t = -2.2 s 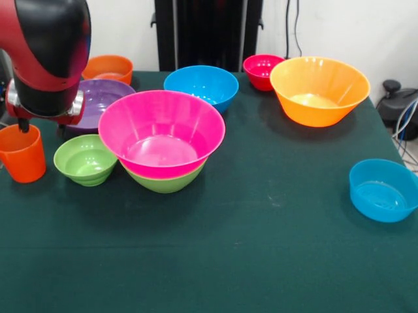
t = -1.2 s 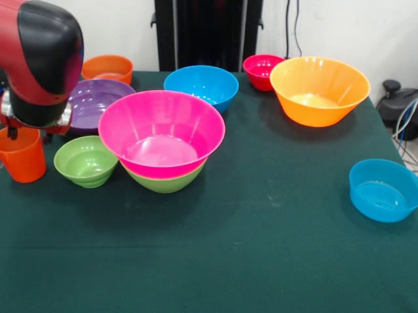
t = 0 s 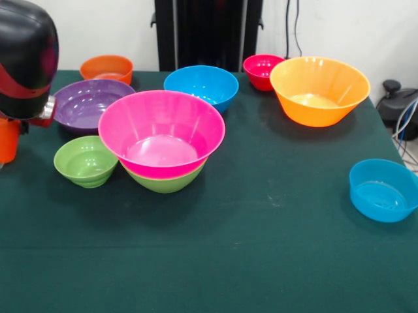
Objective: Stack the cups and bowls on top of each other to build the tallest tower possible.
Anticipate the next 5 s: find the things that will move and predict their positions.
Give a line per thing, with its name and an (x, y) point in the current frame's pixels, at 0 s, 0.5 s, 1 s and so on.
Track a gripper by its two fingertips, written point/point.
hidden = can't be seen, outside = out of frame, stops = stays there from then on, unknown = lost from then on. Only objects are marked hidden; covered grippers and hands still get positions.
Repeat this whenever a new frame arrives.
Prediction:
orange cup: (0, 135) (4, 132) (0, 121) (0, 108) (5, 96) (34, 80) (67, 68) (99, 63) (148, 59) (177, 67) (182, 89)
robot gripper: (13, 132)/(24, 134) (19, 128)/(30, 130) (13, 119)/(24, 121) (2, 106)/(13, 109) (17, 91)/(30, 94) (53, 75)/(67, 78) (87, 63)/(101, 66) (120, 55)/(135, 59) (169, 52)/(183, 55) (196, 59)/(209, 62) (200, 81)/(212, 85)

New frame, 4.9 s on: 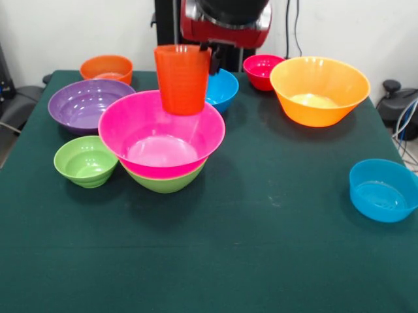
orange cup: (182, 79) (181, 112) (179, 121) (175, 117) (166, 114) (162, 116) (162, 116) (163, 111) (163, 118) (162, 127) (161, 128)
robot gripper: (201, 70)/(213, 74) (198, 103)/(210, 107) (196, 113)/(207, 117) (191, 111)/(202, 114) (183, 109)/(194, 112) (179, 111)/(190, 114) (178, 111)/(189, 114) (178, 107)/(188, 110) (178, 112)/(188, 115) (176, 120)/(186, 123) (175, 121)/(186, 125)

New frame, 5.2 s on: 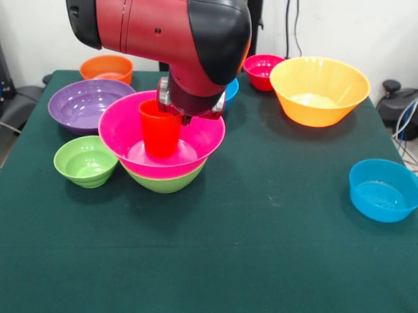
robot gripper: (175, 121)/(185, 125) (173, 121)/(184, 125) (166, 119)/(186, 123) (161, 117)/(191, 122) (161, 114)/(191, 119) (160, 108)/(191, 113) (157, 104)/(189, 109) (157, 100)/(189, 106) (162, 98)/(195, 103) (178, 95)/(211, 100) (199, 93)/(234, 97)

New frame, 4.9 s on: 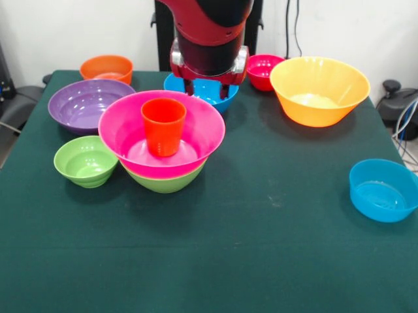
robot gripper: (189, 95)/(223, 98) (223, 89)/(257, 93) (257, 86)/(292, 87) (260, 81)/(293, 81) (265, 82)/(296, 85) (271, 81)/(299, 91) (278, 76)/(302, 93) (284, 61)/(307, 80) (278, 47)/(299, 68) (274, 50)/(295, 72) (286, 64)/(306, 87)

